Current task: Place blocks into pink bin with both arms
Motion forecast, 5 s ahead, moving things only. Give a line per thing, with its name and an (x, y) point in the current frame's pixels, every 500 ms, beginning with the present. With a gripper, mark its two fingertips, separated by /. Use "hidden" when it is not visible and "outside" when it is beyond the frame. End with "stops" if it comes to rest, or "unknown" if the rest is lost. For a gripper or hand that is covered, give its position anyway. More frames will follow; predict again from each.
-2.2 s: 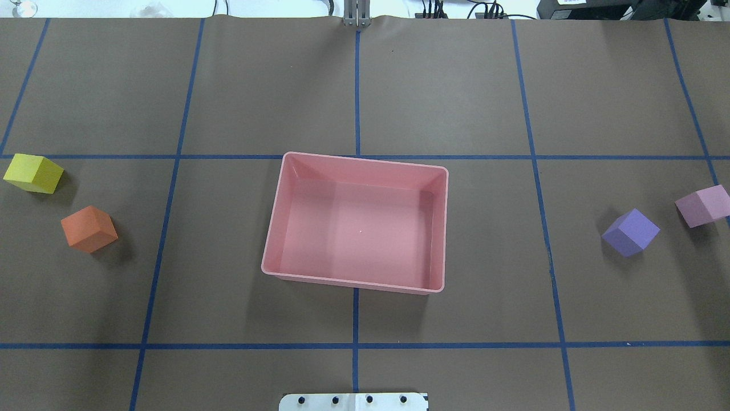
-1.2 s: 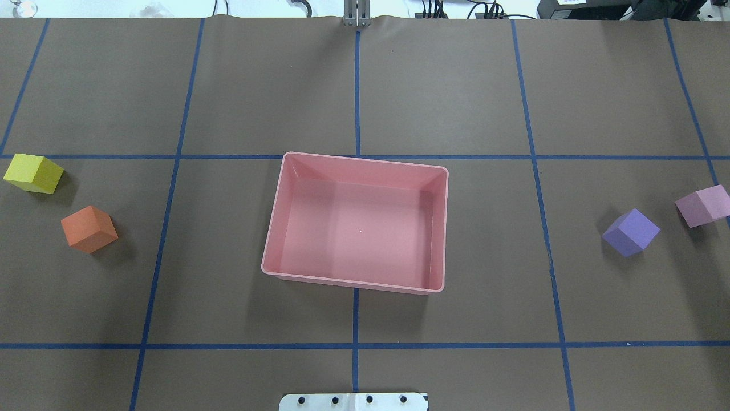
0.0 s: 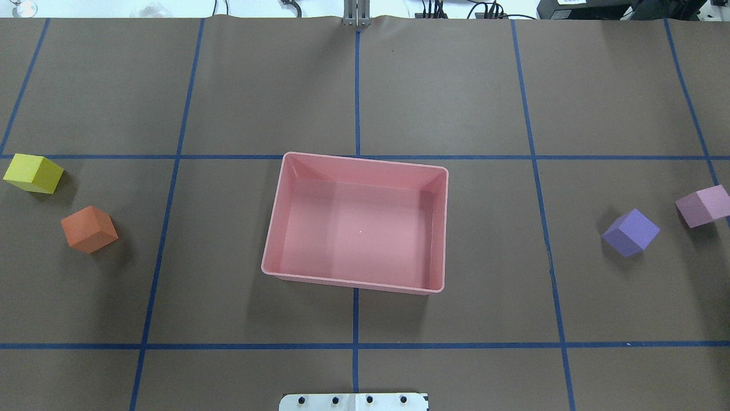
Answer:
yellow block: (33, 174) (33, 174) (33, 174) (39, 168) (58, 150) (88, 137) (183, 160) (279, 184) (346, 203) (372, 213) (372, 213)
robot's left gripper: outside outside outside/(31, 166) (10, 162)/(44, 172) (24, 162)/(46, 170) (69, 122)/(92, 128) (199, 125)/(223, 124) (302, 172)/(327, 171) (296, 186)/(339, 189) (186, 156)/(224, 177) (132, 142)/(167, 167)

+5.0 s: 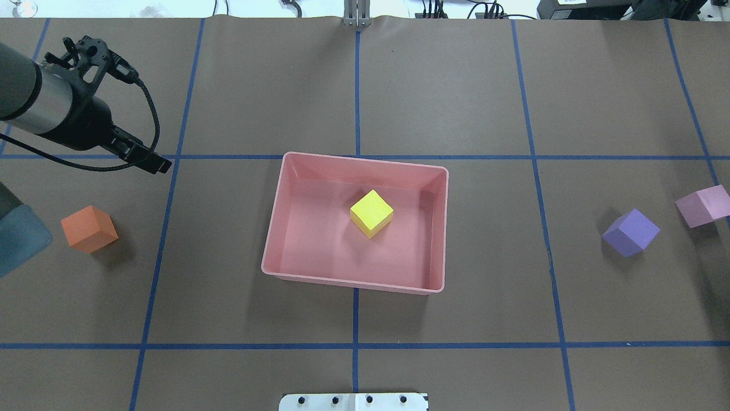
pink block: (704, 205) (704, 205) (704, 205) (704, 205) (696, 197) (648, 158) (573, 136) (473, 167) (387, 205) hidden (399, 235)
robot's right gripper: outside (719, 206)/outside (708, 202)/outside (700, 209)/outside (685, 197)/(708, 189) (642, 150)/(665, 146) (549, 113)/(575, 116) (437, 132)/(464, 141) (377, 189)/(404, 200) (373, 242)/(418, 256) (392, 203)/(441, 215)

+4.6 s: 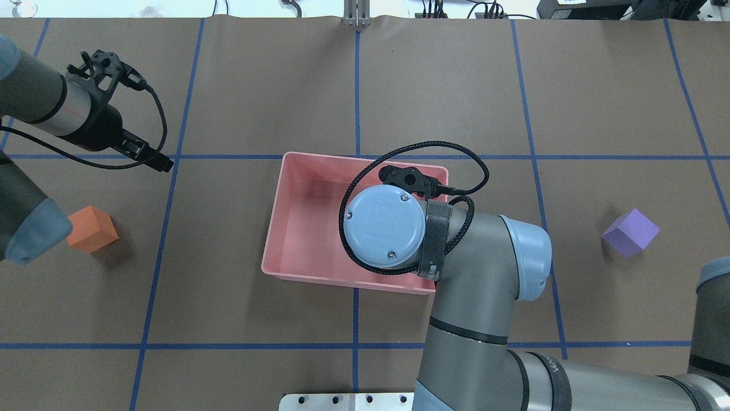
orange block: (89, 229) (89, 229) (89, 229) (89, 229) (89, 229) (89, 229) (90, 231) (92, 232) (94, 232) (95, 231) (110, 224)
robot's left gripper: (134, 146)/(169, 167) (116, 147)/(149, 170) (73, 176)/(100, 204) (57, 188)/(79, 219) (63, 193)/(84, 223) (68, 202)/(87, 232) (75, 210)/(94, 240) (86, 220)/(101, 250) (85, 220)/(101, 249) (83, 218)/(100, 246) (94, 217)/(108, 236)
robot's right gripper: (373, 242)/(420, 257) (403, 189)/(453, 200) (479, 138)/(532, 141) (544, 128)/(596, 125) (556, 129)/(607, 125) (557, 129)/(608, 125) (557, 129)/(608, 126) (557, 129)/(608, 125) (557, 129)/(609, 125) (557, 129)/(608, 126) (563, 125)/(615, 121)

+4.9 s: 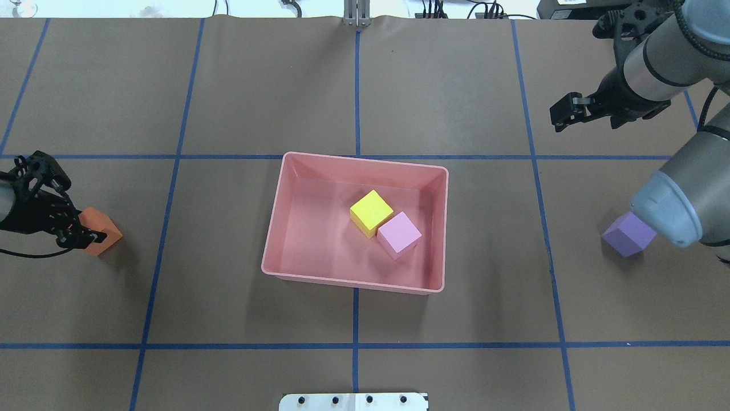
orange block: (96, 231) (150, 206) (204, 182) (288, 194) (324, 219) stops
purple block: (631, 233) (631, 233) (631, 233) (631, 233) (631, 233) (631, 233) (631, 233) (627, 231) (610, 222) (573, 196) (506, 188)
robot's left gripper: (88, 217)/(104, 239) (119, 210)/(132, 225) (195, 173)/(211, 178) (276, 185)/(296, 186) (295, 195)/(330, 199) (292, 195)/(327, 199) (292, 196)/(327, 200) (293, 197)/(328, 201) (293, 197)/(328, 201) (260, 191)/(293, 198) (167, 168)/(197, 184)
robot's right gripper: (558, 128)/(610, 124) (605, 124)/(656, 117) (649, 150)/(697, 139) (672, 187)/(714, 176) (653, 211)/(688, 194) (623, 232)/(656, 210) (627, 240)/(658, 217) (623, 245)/(652, 224) (602, 234)/(622, 221) (561, 201)/(585, 195) (498, 162)/(527, 163)

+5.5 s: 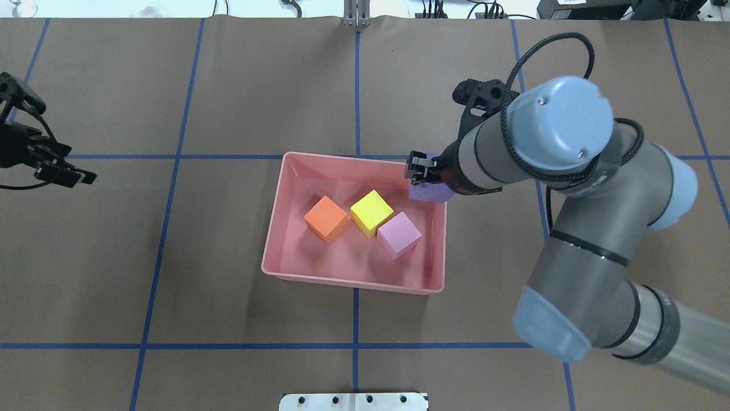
purple block: (432, 179) (374, 210) hidden (356, 255) stops
robot's left gripper: (74, 154)/(98, 179) (37, 145)/(59, 172) (34, 148)/(55, 174) (4, 135)/(29, 159) outside outside outside outside outside outside outside
robot's right gripper: (418, 179)/(450, 186) (350, 218)/(384, 228) (331, 226)/(382, 240) (369, 186)/(420, 197) (501, 126)/(552, 126) (617, 107)/(668, 98) (722, 121)/outside outside outside outside outside

